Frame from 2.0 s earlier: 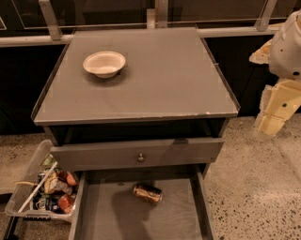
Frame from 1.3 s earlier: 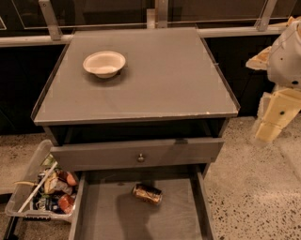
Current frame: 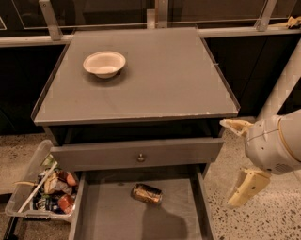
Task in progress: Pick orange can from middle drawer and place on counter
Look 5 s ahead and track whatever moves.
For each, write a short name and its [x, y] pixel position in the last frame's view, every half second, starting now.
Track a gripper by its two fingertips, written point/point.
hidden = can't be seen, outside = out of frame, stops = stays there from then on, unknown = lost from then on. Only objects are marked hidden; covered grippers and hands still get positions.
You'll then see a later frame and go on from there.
robot gripper with yellow fingers: [220, 122]/[229, 205] [217, 126]/[225, 206] [209, 138]/[213, 209] [206, 147]/[204, 213] [203, 155]/[200, 216] [198, 158]/[195, 218] [189, 166]/[185, 223] [182, 174]/[176, 227] [176, 180]/[169, 230] [173, 178]/[164, 225] [169, 176]/[159, 219]

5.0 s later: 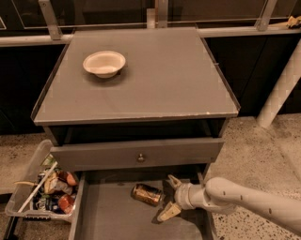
orange can: [148, 194] [148, 194] [148, 194] [148, 194] [148, 193] [151, 193] [160, 194] [171, 189] [181, 180] [187, 168] [189, 159]
robot gripper with yellow fingers: [169, 176]/[159, 219] [166, 175]/[153, 216] [162, 174]/[148, 215] [155, 178]/[144, 210] [151, 183]/[144, 203] [155, 184]/[148, 202] [163, 185]/[157, 203] [174, 179]/[168, 199] [182, 169]/[178, 189] [188, 157]/[184, 178] [189, 148]/[186, 170]

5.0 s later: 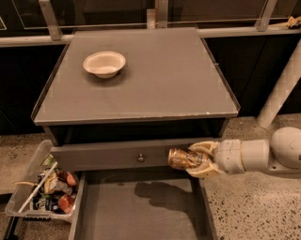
orange can: [189, 159] [191, 146] [194, 134] [193, 109] [189, 101] [183, 89] [178, 81] [175, 78] [170, 69] [162, 65] [165, 67]
robot gripper with yellow fingers: [189, 148]/[186, 170] [190, 134]/[188, 159] [192, 120]/[190, 149] [193, 94]/[191, 124] [189, 86]/[187, 115] [184, 76]/[181, 103] [182, 69]/[174, 93] [180, 67]/[170, 89] [174, 57]/[166, 79] [165, 54]/[159, 75] [168, 56]/[161, 77]

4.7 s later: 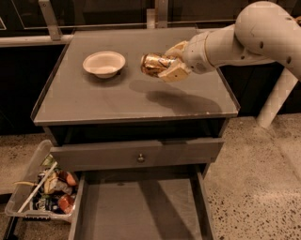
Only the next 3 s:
orange can: [161, 65] [167, 69] [167, 72] [166, 75] stops
robot gripper with yellow fingers: [165, 53]/[158, 75] [170, 57]/[163, 78] [171, 61]/[164, 81] [169, 65]/[162, 83] [169, 66]/[161, 85] stops

